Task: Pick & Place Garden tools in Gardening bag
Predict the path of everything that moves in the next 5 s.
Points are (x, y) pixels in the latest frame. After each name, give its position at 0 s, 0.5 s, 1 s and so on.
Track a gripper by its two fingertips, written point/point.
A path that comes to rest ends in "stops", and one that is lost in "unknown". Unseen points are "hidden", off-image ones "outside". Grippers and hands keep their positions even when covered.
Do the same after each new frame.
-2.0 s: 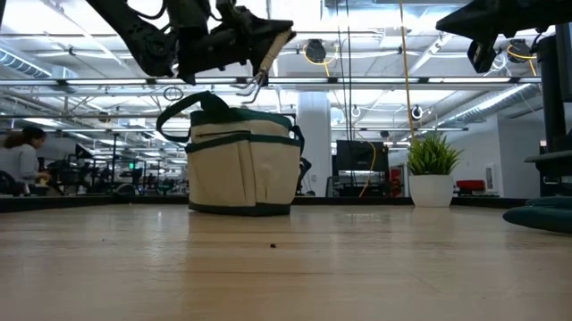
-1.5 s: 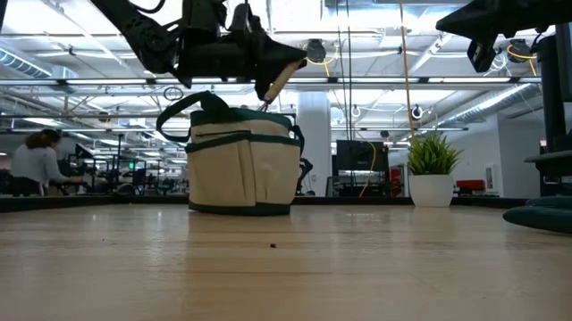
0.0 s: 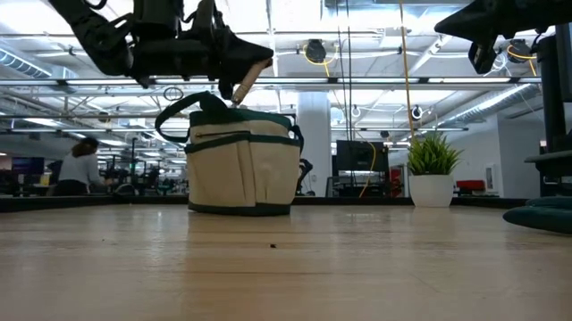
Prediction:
wooden-handled hand rake: (240, 97) (236, 102) (235, 108) (229, 112) (228, 115) (239, 125) (244, 136) stops
robot's left gripper: (273, 59)/(273, 55) (267, 72)/(267, 69) (269, 64)/(269, 61) (253, 75)/(253, 72) (251, 77)/(252, 70) (249, 68)/(249, 60) (234, 7)/outside outside outside (211, 34)/(200, 21) (172, 46)/(161, 34)
robot's right gripper: (434, 28)/(434, 28) (434, 28)/(434, 28) (433, 29)/(433, 29) (433, 29)/(433, 29) (433, 29)/(433, 29) (433, 29)/(433, 29) (434, 27)/(434, 27) (449, 6)/(449, 6) (446, 2)/(446, 2) outside (472, 13)/(472, 13)

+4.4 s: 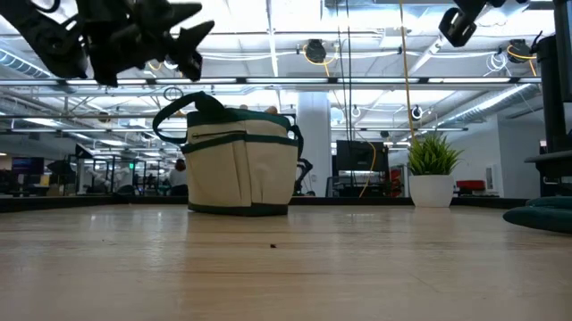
green-handled pruning shears: (565, 217) (565, 217) (565, 217) (565, 217) (565, 217) (565, 217) (565, 217) (565, 218) (565, 218) (567, 218) (546, 188)
robot's left gripper: (214, 20)/(202, 6) (182, 56)/(172, 45) (163, 52)/(152, 41) (164, 57)/(153, 45) (164, 56)/(153, 44) (171, 83)/(164, 73) (173, 93)/(167, 84) stops
robot's right gripper: outside (459, 8)/(459, 8) (528, 35)/(528, 35) (558, 43)/(558, 45) outside (570, 123)/outside (568, 155)/outside outside outside outside outside

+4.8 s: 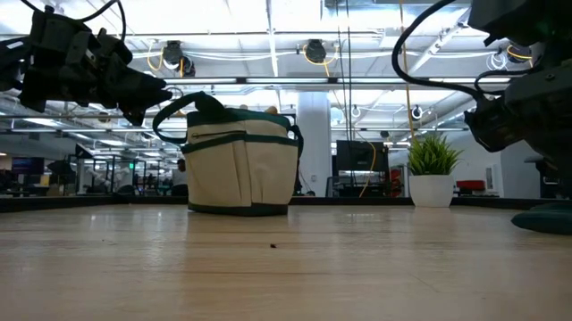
green-handled pruning shears: (570, 218) (510, 142) (474, 96) hidden hidden hidden hidden (373, 1) (376, 21) (367, 37) (351, 42)
robot's right gripper: outside (495, 185)/(499, 188) (393, 19)/(392, 28) outside outside outside outside outside (385, 6)/(387, 9) (367, 20)/(370, 23) (346, 17)/(346, 20)

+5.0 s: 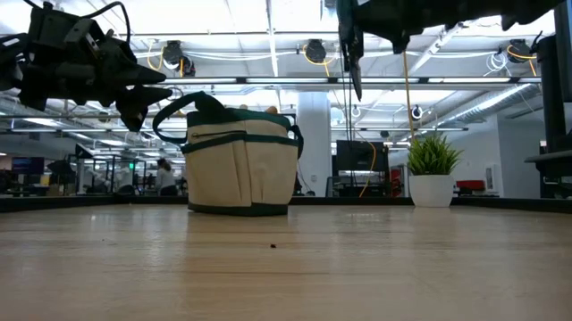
green-handled pruning shears: (350, 43) (351, 16) hidden hidden hidden (231, 38) (226, 80) (222, 90) (220, 102) (221, 110) (222, 118)
robot's left gripper: (173, 91)/(166, 79) (173, 91)/(166, 79) (173, 91)/(166, 79) (173, 91)/(166, 80) (172, 101)/(166, 91) stops
robot's right gripper: (346, 16)/(346, 20) outside outside outside outside (238, 16)/(239, 18) (229, 61)/(230, 63) (222, 69)/(223, 70) (223, 86)/(225, 87) (227, 90)/(229, 91) (223, 97)/(226, 99)

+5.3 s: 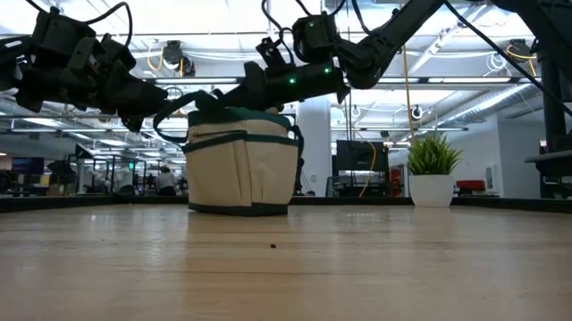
robot's right gripper: (222, 96)/(226, 98) (220, 95)/(228, 100) (221, 94)/(228, 99) (217, 99)/(222, 103) (206, 104)/(210, 107) (210, 110)/(212, 112) (210, 115)/(212, 117) (215, 86)/(220, 89) (218, 67)/(219, 67) (206, 93)/(206, 93) (214, 64)/(214, 64)

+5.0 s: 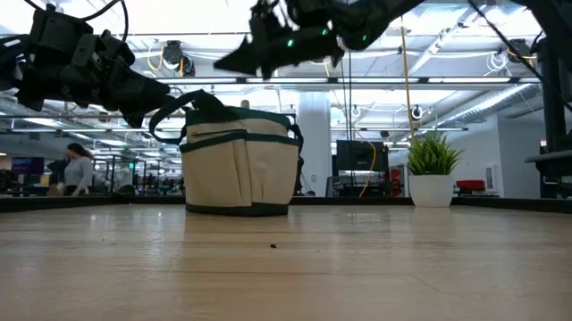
robot's left gripper: (176, 98)/(171, 90) (176, 98)/(171, 90) (166, 85)/(157, 75) (169, 82)/(162, 69) (157, 57)/(145, 41) (142, 41)/(129, 27) (141, 78)/(128, 67) (124, 77)/(110, 67) (112, 79)/(95, 69) (115, 83)/(99, 75) (114, 84)/(98, 75)
robot's right gripper: (214, 64)/(214, 64) (275, 44)/(275, 44) (326, 58)/(326, 58) (370, 61)/(370, 61) (381, 63)/(381, 63) (381, 62)/(381, 62) (384, 79)/(384, 79) (406, 102)/(406, 102) (421, 96)/(421, 96) (429, 131)/(429, 131) (426, 135)/(426, 135)

